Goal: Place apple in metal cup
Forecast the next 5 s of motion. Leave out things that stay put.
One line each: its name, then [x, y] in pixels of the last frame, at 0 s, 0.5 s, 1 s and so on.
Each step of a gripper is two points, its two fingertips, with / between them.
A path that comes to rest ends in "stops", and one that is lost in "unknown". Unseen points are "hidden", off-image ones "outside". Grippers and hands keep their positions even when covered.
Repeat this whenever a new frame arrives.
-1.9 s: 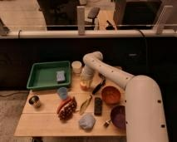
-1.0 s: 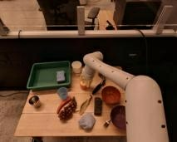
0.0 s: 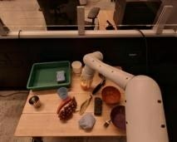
red-yellow apple: [85, 85] [84, 83] [82, 81] [79, 78] [74, 75] [76, 75] [79, 75] [77, 74] [72, 73] [66, 71] [63, 75]
robot's right gripper: [86, 85]/[81, 80] [83, 82]/[82, 81] [81, 79]/[81, 79] [78, 76]/[77, 75] [74, 73]/[72, 73] [74, 73]/[73, 73] [78, 74]/[76, 73] [83, 74]/[80, 73] [74, 71]/[73, 71] [65, 71]/[64, 70] [58, 74]/[56, 74]

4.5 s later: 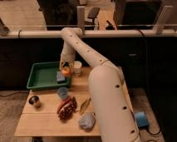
red-yellow apple: [66, 71] [63, 75] [60, 78] [57, 82] [54, 85] [51, 89] [48, 92] [45, 96] [44, 98] [40, 97] [37, 96]
robot's right gripper: [65, 71]/[64, 70] [58, 74]/[56, 74] [50, 79]/[49, 79] [44, 82]/[43, 82] [43, 87]/[42, 87] [42, 90]/[41, 90] [42, 93]/[41, 93] [42, 95]/[41, 95] [42, 98]/[41, 98] [39, 95]/[37, 95] [34, 94]/[33, 94]

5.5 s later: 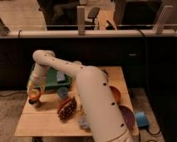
red-yellow apple: [35, 95] [33, 95] [33, 98] stops
robot's right gripper: [35, 95]/[28, 95] [41, 94]/[21, 94] stops

